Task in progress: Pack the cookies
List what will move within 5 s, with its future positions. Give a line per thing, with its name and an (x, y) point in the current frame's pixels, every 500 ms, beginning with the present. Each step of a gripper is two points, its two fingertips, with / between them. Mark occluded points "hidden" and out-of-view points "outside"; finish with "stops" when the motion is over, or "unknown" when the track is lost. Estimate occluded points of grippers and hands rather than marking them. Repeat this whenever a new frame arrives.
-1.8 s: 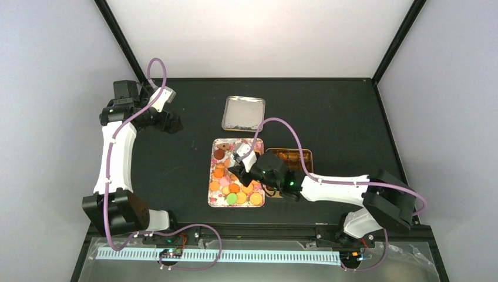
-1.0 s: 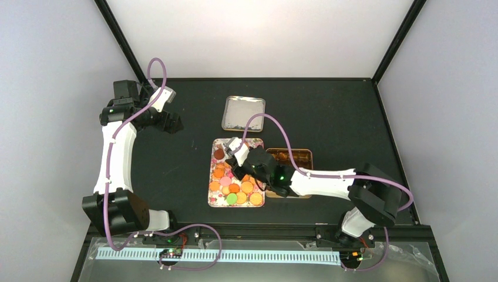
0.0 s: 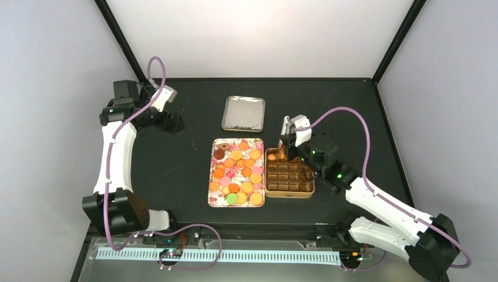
metal tongs: (284, 136) (297, 136) (297, 136) (297, 136) (297, 136) (294, 138) (293, 139) (295, 138) (296, 138) stops
orange swirl cookie: (282, 156) (295, 156) stops
right gripper: (280, 139)/(287, 137) (294, 140)/(300, 138) (294, 140)/(300, 138) (294, 141)/(300, 139) (294, 141)/(300, 139) (291, 144)/(297, 140) (290, 145)/(296, 141) (292, 141)/(298, 138) (293, 141)/(300, 138) (295, 140)/(302, 138) (297, 138)/(304, 137)

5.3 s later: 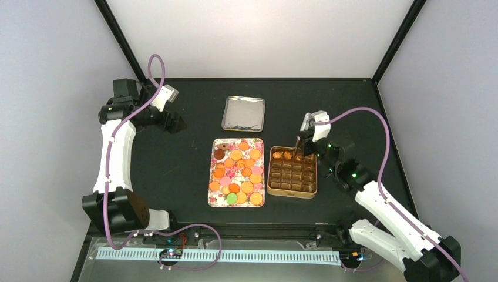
metal tongs: (301, 136) (252, 138) (233, 140) (233, 145) (235, 149) (236, 151) (240, 143) (242, 139) (230, 143) (224, 146) (224, 146)
right gripper: (298, 137)/(305, 137) (248, 142)/(255, 140) (228, 144)/(236, 141) (229, 148)/(236, 145) (231, 154)/(238, 150) (232, 158)/(239, 153) (236, 147)/(243, 144) (238, 142)/(245, 139) (227, 145)/(234, 142) (221, 147)/(228, 143) (221, 147)/(228, 144)

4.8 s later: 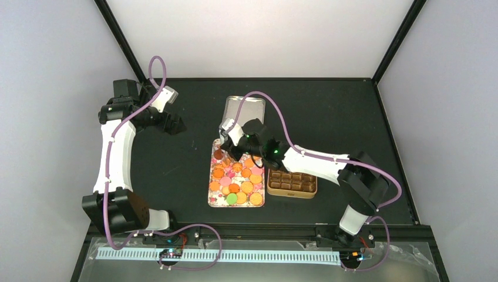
metal tongs: (224, 146) (224, 145) (235, 140) (267, 136) (304, 135) (304, 135) (304, 135) (306, 134) (313, 133) stops
round orange cookie: (228, 160) (227, 160) (236, 155) (270, 153) (309, 154) (310, 155) (310, 157) stops
right gripper: (221, 147)/(228, 144) (221, 145)/(228, 142) (231, 140)/(238, 137) (263, 137)/(271, 134) (299, 138)/(307, 135) (299, 138)/(307, 135) (297, 137)/(307, 134) (299, 136)/(308, 133) (308, 136)/(315, 135) stops

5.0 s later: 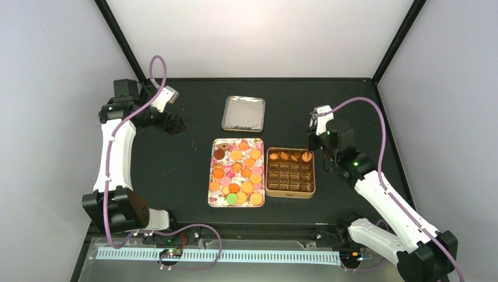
metal tongs: (313, 134) (312, 135) (311, 136) (311, 136) (311, 135) (311, 133) (311, 131) (312, 133) (312, 134) (309, 132) (293, 130)
right gripper: (309, 137)/(316, 136) (308, 139)/(315, 138) (307, 139)/(315, 139) (307, 138)/(314, 138) (307, 138)/(314, 138) (307, 136)/(314, 136) (307, 134)/(314, 135) (308, 136)/(315, 137) (308, 137)/(315, 138) (305, 135)/(312, 136) (288, 132)/(296, 133)

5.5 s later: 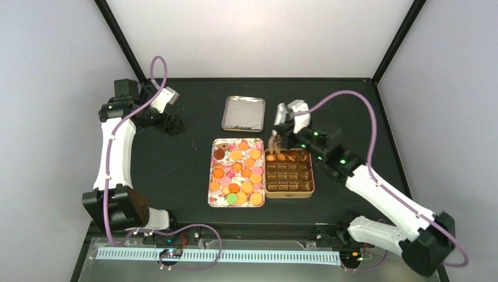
metal tongs: (277, 129) (244, 147) (211, 164) (214, 165) (217, 165) (216, 162) (219, 156) (225, 150) (217, 148) (212, 148) (213, 147)
round pink cookie: (225, 181) (225, 181) (225, 181) (226, 180) (227, 179) (231, 177) (232, 175) stops
right gripper: (273, 129)/(282, 129) (241, 148)/(248, 146) (208, 167)/(215, 163) (211, 166)/(218, 162) (214, 165)/(221, 161) (213, 164)/(220, 161) (217, 159)/(223, 155) (223, 153)/(230, 149) (214, 152)/(222, 148) (208, 151)/(216, 147) (209, 148)/(217, 145)

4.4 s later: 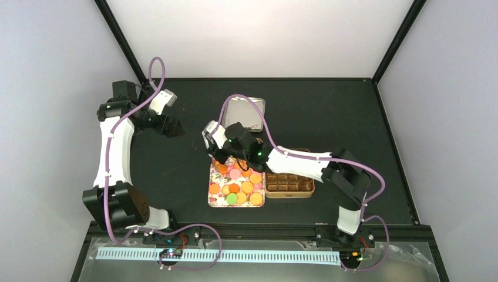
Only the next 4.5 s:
metal tongs: (212, 149) (213, 147) (215, 145) (215, 149) (215, 154) (223, 155) (230, 154) (231, 154) stops
orange swirl cookie: (222, 168) (222, 170) (222, 177) (223, 177) stops
right gripper: (208, 152)/(216, 148) (209, 149)/(217, 146) (211, 146)/(218, 143) (212, 151)/(219, 147) (214, 157)/(221, 153) (220, 160)/(227, 156) (226, 158)/(233, 154) (227, 158)/(234, 154) stops

